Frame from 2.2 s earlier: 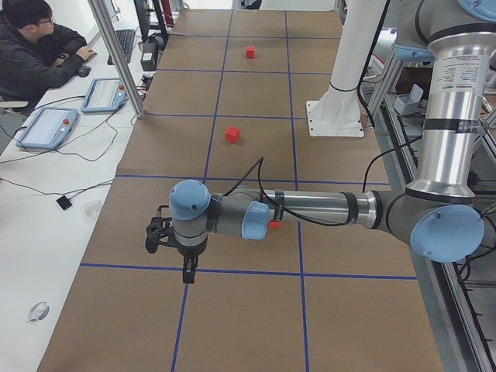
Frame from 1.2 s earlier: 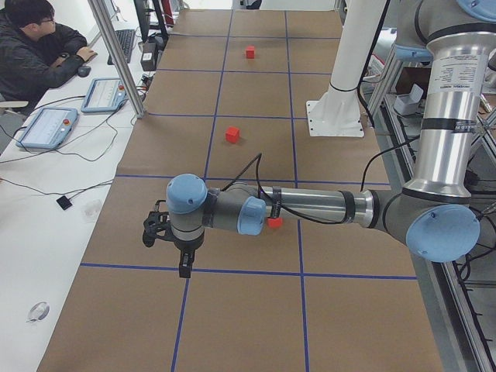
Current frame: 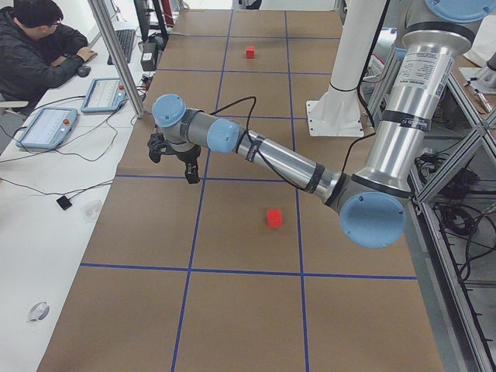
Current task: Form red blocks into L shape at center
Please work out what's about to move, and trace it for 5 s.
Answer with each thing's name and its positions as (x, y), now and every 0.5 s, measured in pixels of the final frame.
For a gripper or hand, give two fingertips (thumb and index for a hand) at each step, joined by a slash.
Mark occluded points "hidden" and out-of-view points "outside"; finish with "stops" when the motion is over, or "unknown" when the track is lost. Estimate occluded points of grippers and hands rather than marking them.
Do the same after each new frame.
robot's left gripper: (197, 181)/(197, 158) (211, 169)/(210, 149) (241, 186)/(241, 167) (265, 205)/(261, 184) (272, 209)/(268, 191) (272, 218)/(270, 200) (271, 225)/(270, 207) stops

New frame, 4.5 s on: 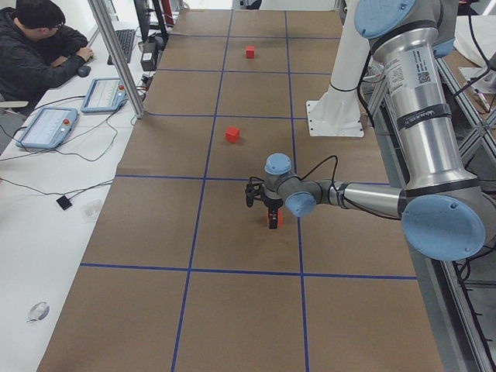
red block: (274, 219) (274, 219) (274, 216) (267, 199) (254, 168) (244, 141) (242, 122) (241, 103) (238, 103) (234, 106) (232, 107)
robot's left gripper: (271, 228)/(271, 209) (272, 227)/(271, 209) (272, 223)/(272, 212) (261, 195)/(260, 184) (243, 157)/(243, 148) (242, 138)/(244, 130) (241, 112)/(243, 104) (239, 104)/(239, 97) (236, 109)/(237, 102) (232, 109)/(233, 103) (230, 110)/(231, 104)

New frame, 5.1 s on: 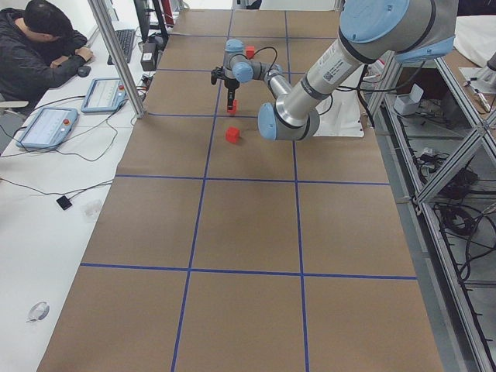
hand on the right: (88, 50)/(92, 53) (87, 50)/(93, 53) (87, 50)/(93, 54) (86, 50)/(92, 55) (85, 50)/(90, 56) (84, 51)/(89, 57) (82, 53)/(88, 59) (79, 55)/(85, 61) (76, 58)/(81, 63) (74, 59)/(79, 64) (73, 58)/(77, 64)
robot's left gripper: (230, 110)/(231, 104) (230, 111)/(231, 102) (221, 102)/(222, 90) (214, 95)/(215, 82) (213, 95)/(213, 82) (212, 94)/(212, 81) (210, 94)/(211, 81) (210, 94)/(211, 81) (210, 94)/(211, 82) (209, 95)/(210, 82) (214, 115)/(216, 101)
robot's right gripper: (240, 4)/outside (239, 4)/outside (235, 5)/outside (236, 21)/(238, 15) (241, 35)/(241, 30) (246, 46)/(245, 40) (249, 51)/(247, 44) (250, 53)/(249, 46) (251, 54)/(250, 47) (252, 55)/(251, 51) (249, 52)/(247, 48)

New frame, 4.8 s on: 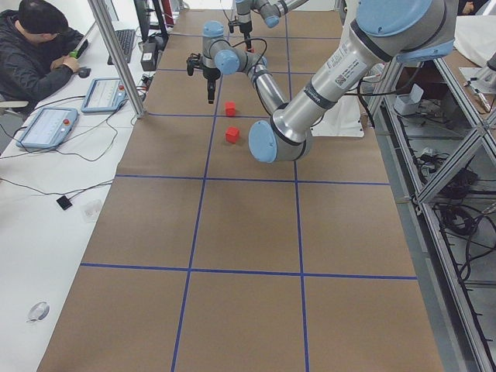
red block: (250, 52) (247, 52) (245, 53) (245, 63) (248, 84) (250, 103) (245, 104) (239, 104) (236, 106) stops
hand on the right: (74, 59)/(78, 65) (71, 56)/(76, 62) (69, 54)/(74, 59) (67, 52)/(72, 58) (66, 51)/(71, 58) (64, 50)/(70, 57) (63, 50)/(69, 56) (62, 50)/(68, 55) (64, 51)/(70, 57) (68, 54)/(73, 59) (71, 54)/(76, 59)
robot's left gripper: (211, 103)/(211, 89) (219, 129)/(221, 116) (222, 132)/(224, 119) (221, 130)/(223, 117) (220, 131)/(222, 117) stops
robot's right gripper: (251, 54)/(249, 50) (244, 45)/(243, 41) (242, 51)/(242, 47) (254, 74)/(254, 69) (253, 99)/(252, 93) (250, 107)/(249, 101) (244, 110)/(245, 104) (237, 107)/(238, 101) stops

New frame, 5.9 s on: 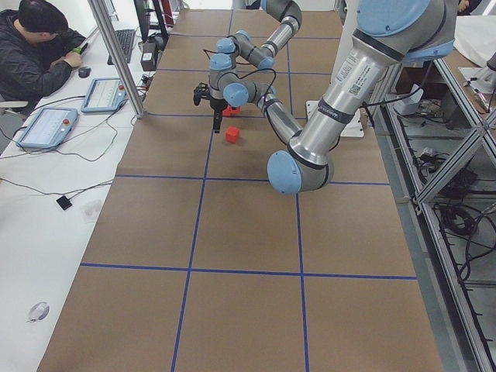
robot's left gripper: (217, 133)/(219, 120) (217, 133)/(220, 120) (217, 133)/(220, 119) (217, 133)/(220, 119) (217, 133)/(219, 119) (218, 132)/(220, 119) (224, 133)/(225, 119) (232, 133)/(233, 120) (229, 135)/(234, 123) stops
robot's right gripper: (235, 110)/(236, 103) (235, 110)/(236, 103) (234, 109)/(235, 103) (234, 109)/(235, 103) (233, 110)/(235, 101) (229, 105)/(231, 95) (222, 87)/(225, 78) (218, 72)/(220, 64) stops

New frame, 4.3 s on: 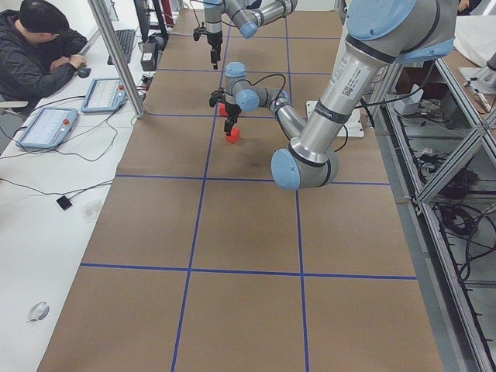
red block: (233, 135) (233, 135) (232, 133) (231, 131) (230, 128) (222, 122) (215, 115) (218, 116) (221, 116) (222, 115) (224, 114)
robot's left gripper: (229, 136)/(235, 124) (231, 136)/(237, 125) (230, 140)/(236, 128) (231, 137)/(234, 130) (230, 132)/(228, 124) (223, 126)/(218, 119) (220, 117)/(212, 112) (222, 117)/(213, 114) (227, 118)/(217, 117) (228, 116)/(219, 114) (230, 116)/(221, 114)

